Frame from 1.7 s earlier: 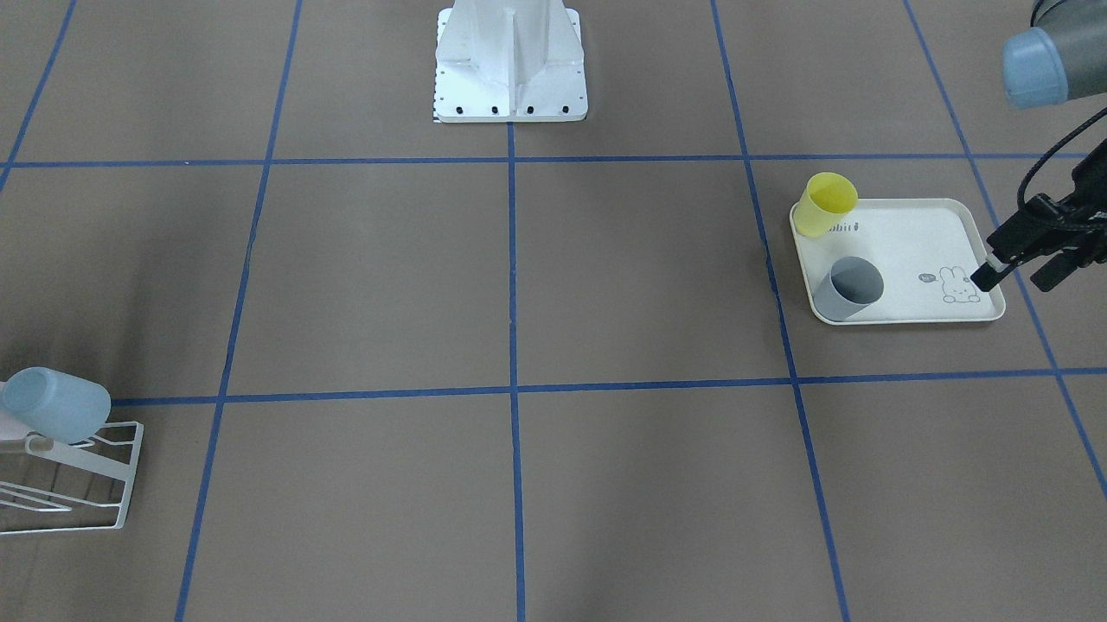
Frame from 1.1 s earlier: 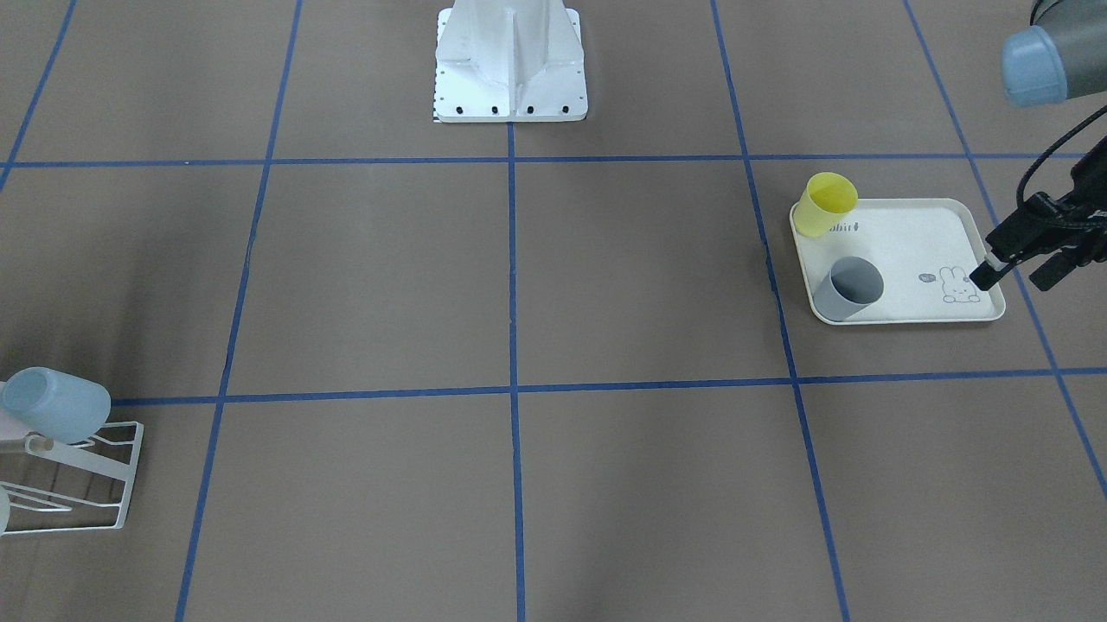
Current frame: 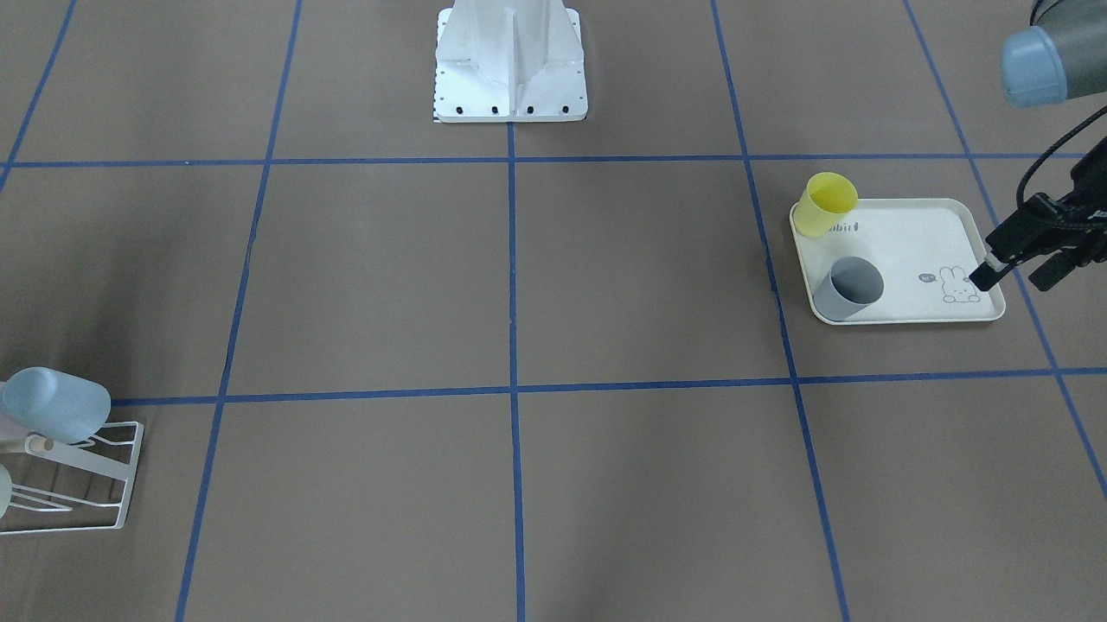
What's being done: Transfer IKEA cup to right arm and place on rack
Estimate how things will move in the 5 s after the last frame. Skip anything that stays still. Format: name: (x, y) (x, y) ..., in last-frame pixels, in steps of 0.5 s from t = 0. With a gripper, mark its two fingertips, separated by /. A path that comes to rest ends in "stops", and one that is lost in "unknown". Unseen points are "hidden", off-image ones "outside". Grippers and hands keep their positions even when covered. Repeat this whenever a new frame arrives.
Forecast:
grey cup: (848, 289) (848, 289) (848, 289) (848, 289) (848, 289) (848, 289) (848, 289) (848, 289) (855, 286) (869, 281) (857, 273)
pale white cup: (0, 492) (14, 495) (29, 497) (39, 500) (36, 502) stops
robot's left gripper: (1034, 286)/(978, 285) (1034, 285)/(978, 284) (1031, 266)/(973, 266) (1031, 259)/(974, 261) (991, 267)/(932, 273) (951, 265)/(896, 275) (914, 267)/(867, 275) (892, 268)/(853, 274) (881, 275)/(849, 280) (867, 277)/(865, 277) (896, 271)/(894, 271)
robot's right gripper: outside outside (4, 467)/outside (19, 464)/outside (20, 463)/outside outside outside outside outside outside (68, 353)/outside

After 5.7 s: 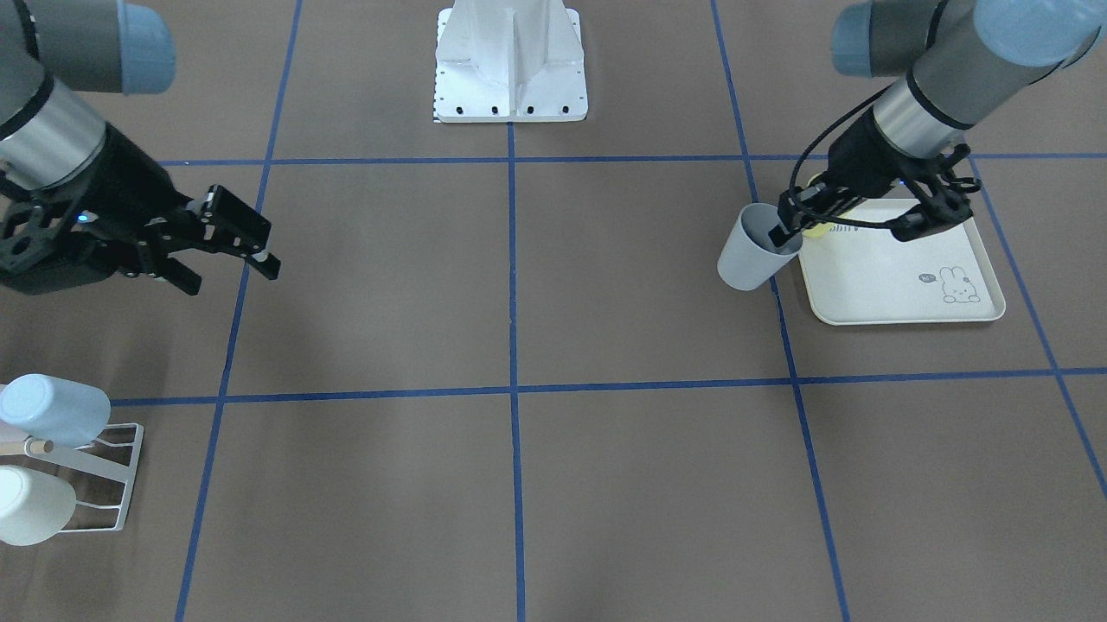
grey cup: (756, 247) (647, 214) (604, 170) (579, 126) (585, 85) (592, 44) (586, 19) (575, 2) (564, 1) (552, 0) (545, 0)
robot's left gripper: (774, 240)/(772, 240) (671, 213)/(669, 213) (609, 176)/(607, 176) (593, 127)/(593, 127) (590, 58)/(590, 58) (596, 37)/(596, 36) (596, 14)/(596, 13) outside outside outside outside
robot's right gripper: (275, 271)/(203, 286) (393, 205)/(338, 226) (437, 128)/(397, 166) (465, 56)/(440, 108) (479, 13)/(458, 77) outside/(486, 46) outside/(515, 19) outside/(519, 14) stops

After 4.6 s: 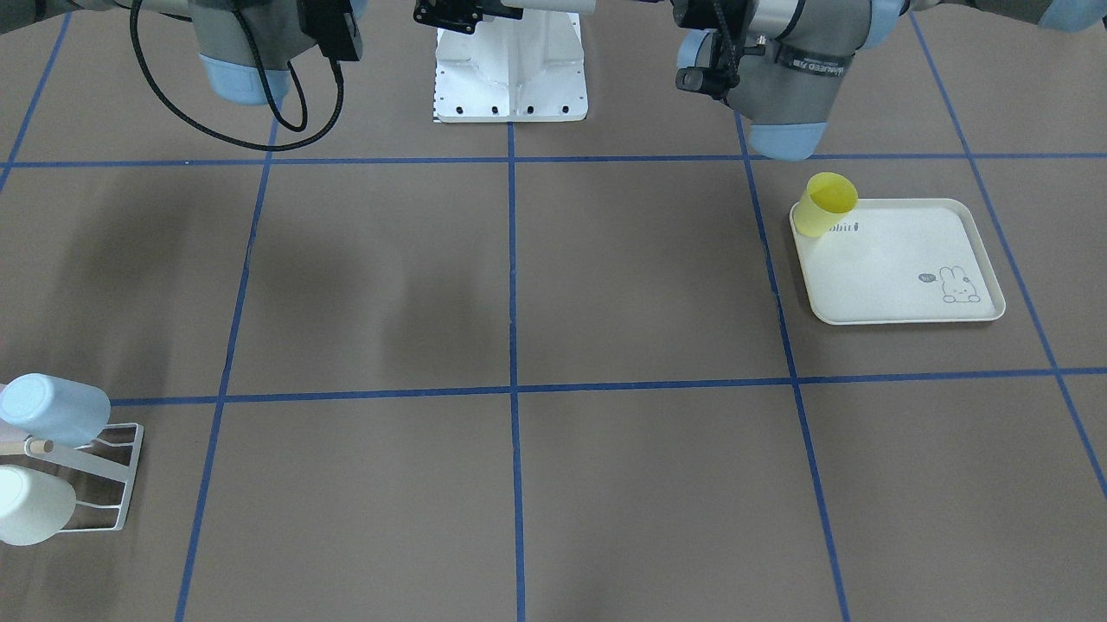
grey cup: (550, 0) (544, 0) (519, 18) (492, 39) (464, 59) (375, 170) (291, 276) hidden hidden hidden hidden
robot's left gripper: outside outside outside outside (669, 71)/(680, 46) (792, 183)/(778, 161) (865, 231)/(838, 223) (939, 263)/(897, 261) (980, 247)/(922, 253) (984, 223)/(922, 231) (980, 219)/(918, 227)
robot's right gripper: outside/(521, 12) outside/(523, 9) outside/(525, 4) outside/(524, 1) (465, 11)/(467, 68) (396, 158)/(379, 203) (264, 271)/(221, 300) (65, 394)/(1, 410) outside outside outside

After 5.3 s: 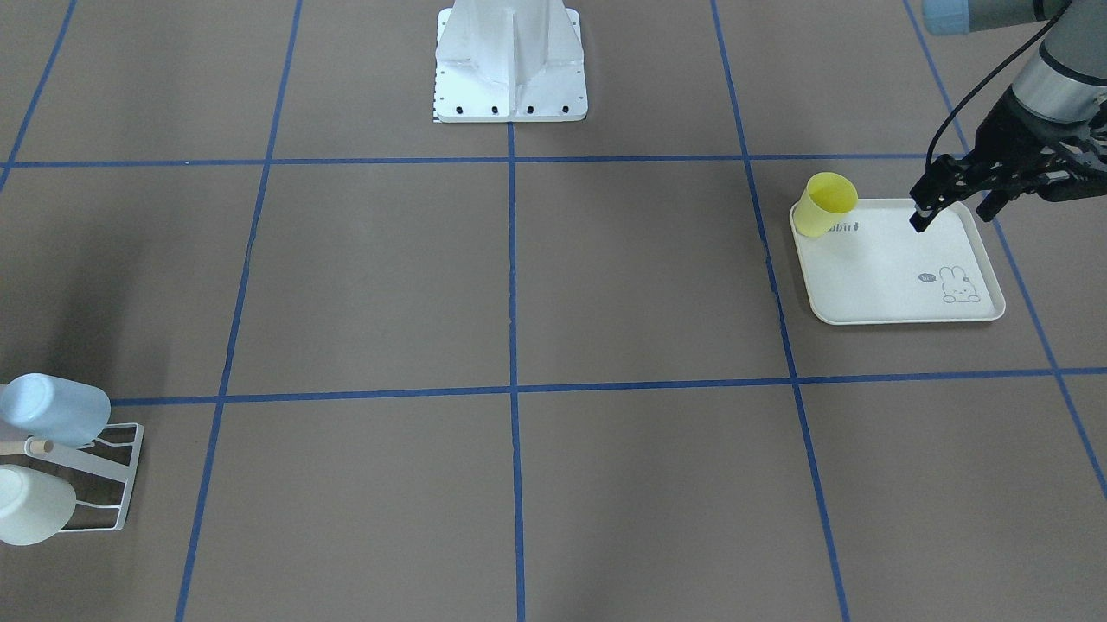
yellow cup: (825, 204) (825, 204) (825, 204) (825, 204) (825, 204) (825, 204) (825, 204) (825, 204) (825, 204) (812, 202) (780, 196)
robot's left gripper: (979, 218)/(918, 227) (974, 217)/(912, 226) (931, 211)/(872, 219) (916, 208)/(858, 216) (925, 206)/(867, 211) (900, 205)/(845, 210) (882, 195)/(831, 198) (872, 195)/(827, 198) (860, 197)/(829, 199) (847, 198)/(840, 199) (849, 177)/(846, 177)
robot's right gripper: outside outside outside outside outside outside outside outside outside (59, 344)/outside (83, 341)/(9, 357)

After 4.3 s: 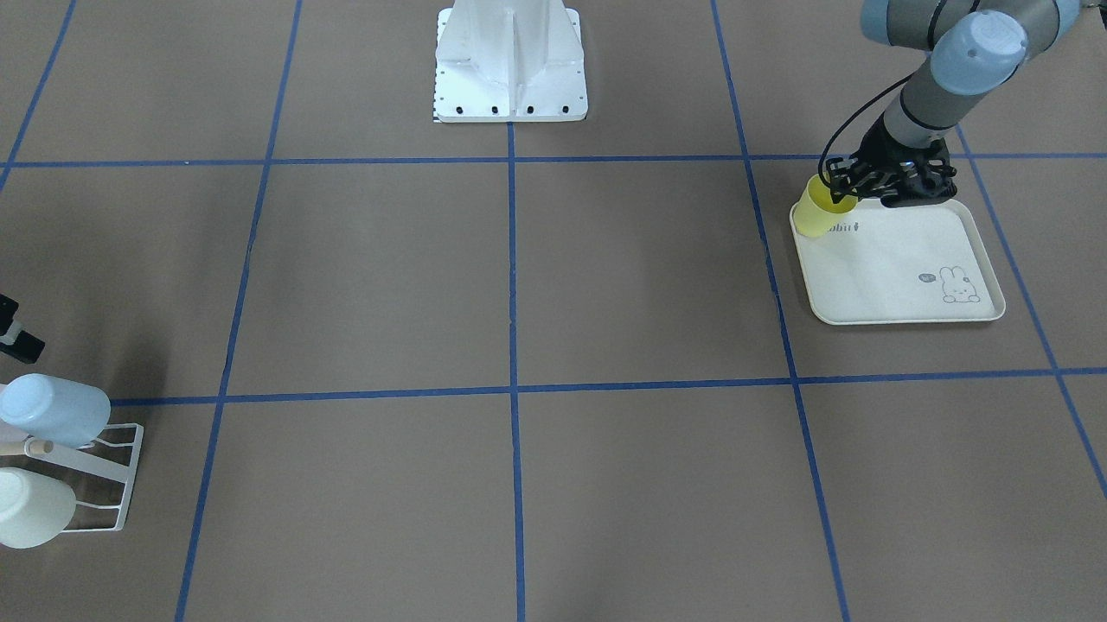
yellow cup: (825, 204) (793, 198) (762, 193) (730, 187) (659, 137) (585, 84) (536, 37) (517, 0) hidden hidden hidden
robot's left gripper: (854, 198)/(833, 199) (841, 188)/(839, 189) (850, 170)/(848, 171) (760, 181)/(758, 181) (637, 155)/(635, 154) (594, 119)/(594, 118) (540, 30)/(540, 29) outside outside outside outside
robot's right gripper: (35, 356)/outside (75, 341)/(1, 357) (105, 334)/(33, 348) (251, 278)/(184, 288) (395, 153)/(346, 182) (432, 55)/(407, 109) (454, 6)/(440, 73) outside/(462, 40) outside/(479, 13) stops

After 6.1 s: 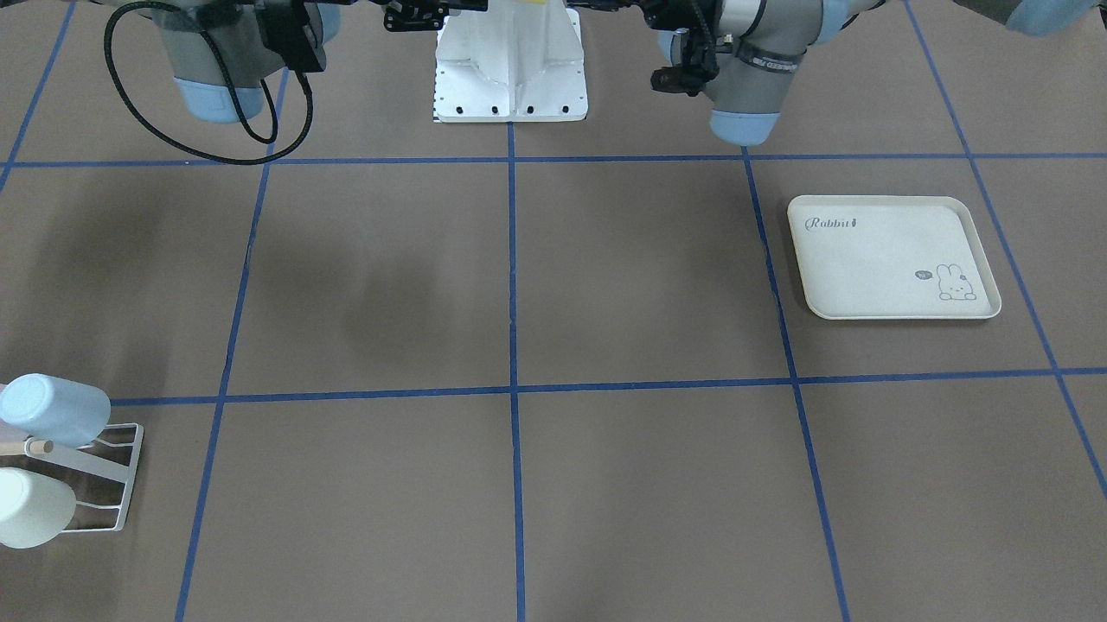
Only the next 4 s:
robot's left gripper: outside (662, 106)/(691, 73) (734, 214)/(745, 183) (797, 280)/(783, 256) (918, 330)/(882, 317) (1049, 357)/(989, 348) (1091, 348)/(1024, 339) stops
robot's right gripper: outside/(482, 6) (376, 96)/(373, 145) (150, 283)/(119, 319) outside outside outside outside outside outside

